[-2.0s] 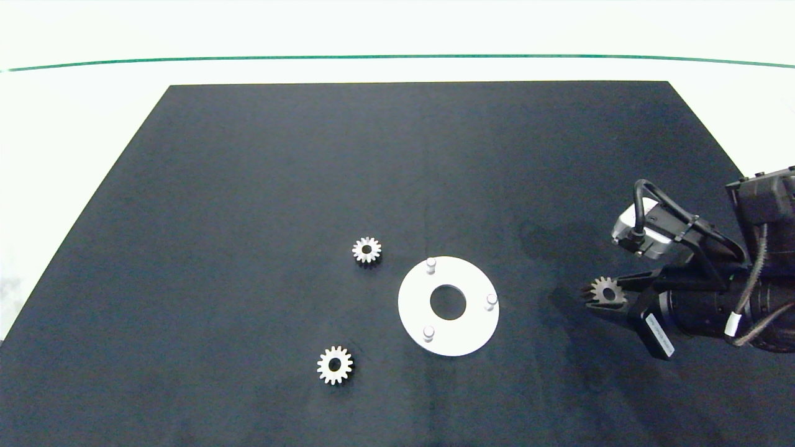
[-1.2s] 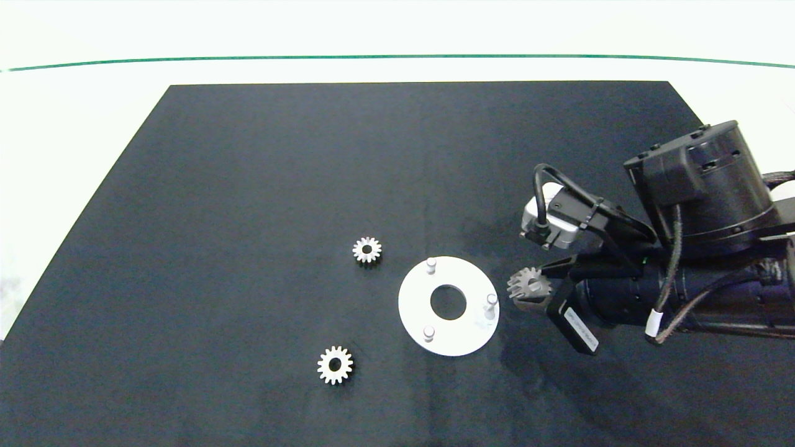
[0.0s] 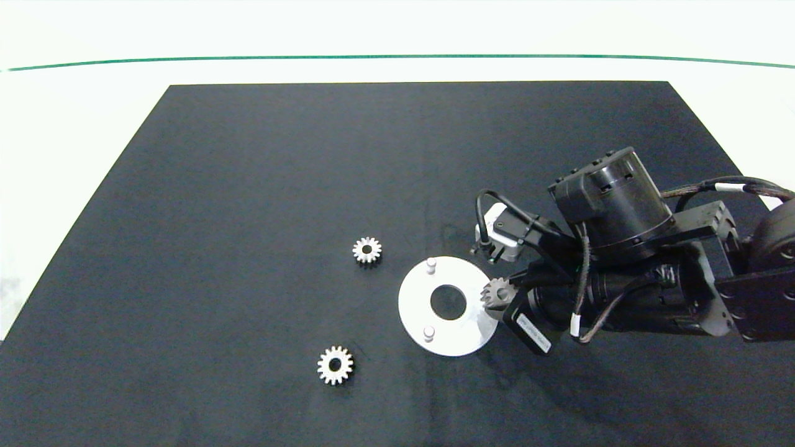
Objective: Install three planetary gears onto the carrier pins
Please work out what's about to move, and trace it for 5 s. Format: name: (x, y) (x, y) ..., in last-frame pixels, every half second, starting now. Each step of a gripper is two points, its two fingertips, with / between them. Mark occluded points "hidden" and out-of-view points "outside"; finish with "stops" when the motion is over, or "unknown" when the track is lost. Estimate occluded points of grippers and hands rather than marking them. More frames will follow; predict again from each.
robot's left gripper: outside outside outside outside outside outside (67, 426)/outside (230, 363)/outside (291, 344)/(335, 417) (304, 338)/(348, 408) (313, 335)/(353, 395)
robot's right gripper: (497, 297)/(504, 287) (495, 300)/(502, 290) (493, 297)/(500, 288) (474, 323)/(515, 266) (499, 275)/(554, 225) (765, 276)/outside outside stops

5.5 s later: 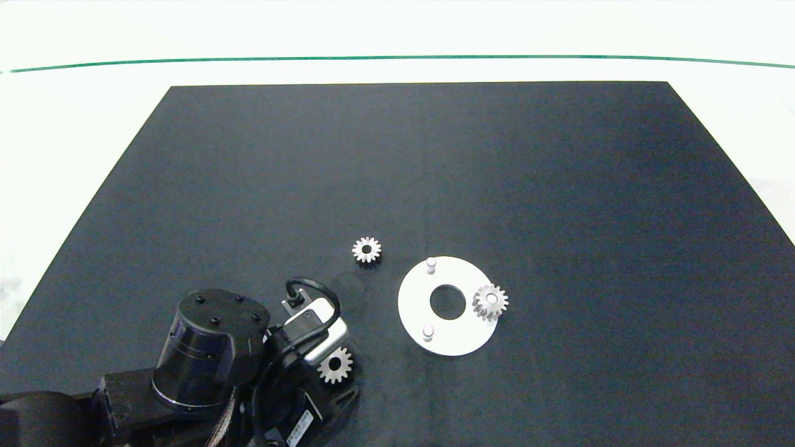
small silver gear: (335, 365) (335, 365) (335, 365) (335, 364) (335, 364) (349, 357) (371, 346) (397, 330) (420, 333) (431, 338) (434, 337)
robot's left gripper: (320, 344)/(353, 394) (326, 348)/(352, 388) (328, 354)/(348, 383) (332, 359)/(345, 379) (335, 364)/(341, 374) (336, 369)/(338, 373) (362, 355)/(365, 360) (402, 327)/(405, 331) (416, 336)/(419, 340) (433, 340)/(436, 345) (435, 337)/(438, 341)

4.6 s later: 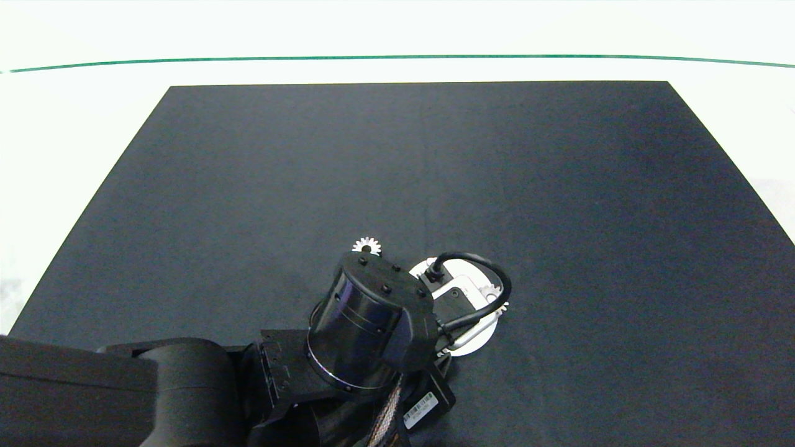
robot's left gripper: (434, 340)/(437, 345) (434, 333)/(436, 338) (427, 331)/(430, 336) (430, 333)/(432, 338) (409, 301)/(455, 374) (406, 297)/(452, 372) (353, 221)/(402, 284) (355, 223)/(398, 274) (353, 230)/(391, 276) (354, 236)/(385, 274) (354, 241)/(379, 271)

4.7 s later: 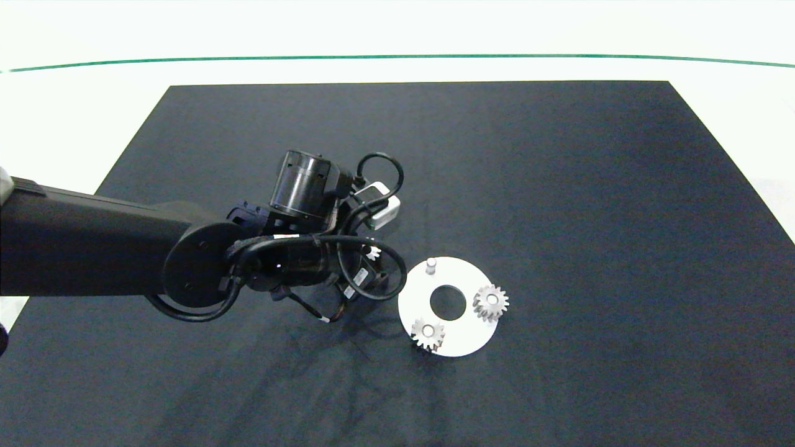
small silver gear: (366, 251) (366, 251) (366, 251) (366, 250) (366, 250) (371, 250) (399, 255) (421, 257) (430, 257) stops
robot's left gripper: (354, 240)/(383, 275) (354, 242)/(376, 269) (357, 246)/(373, 266) (361, 249)/(371, 262) (363, 254)/(368, 261) (362, 257)/(367, 264) (396, 263)/(402, 271) (418, 260)/(425, 268) (426, 261)/(433, 268) stops

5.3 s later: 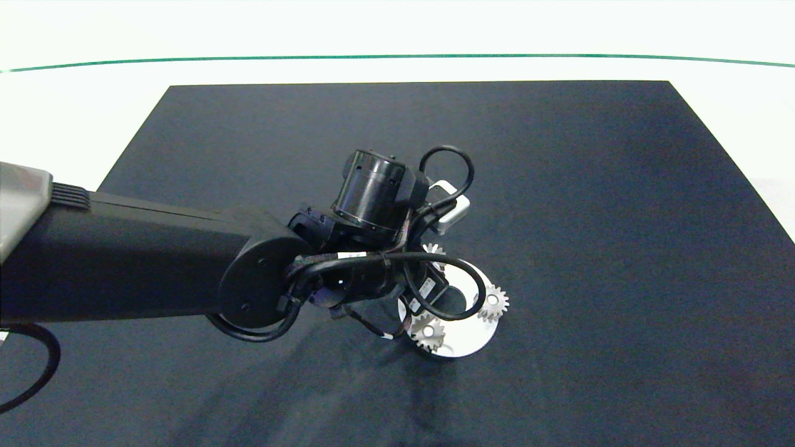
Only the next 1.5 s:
robot's left gripper: (428, 263)/(435, 270) (411, 242)/(457, 294) (406, 236)/(453, 287) (322, 224)/(374, 288)

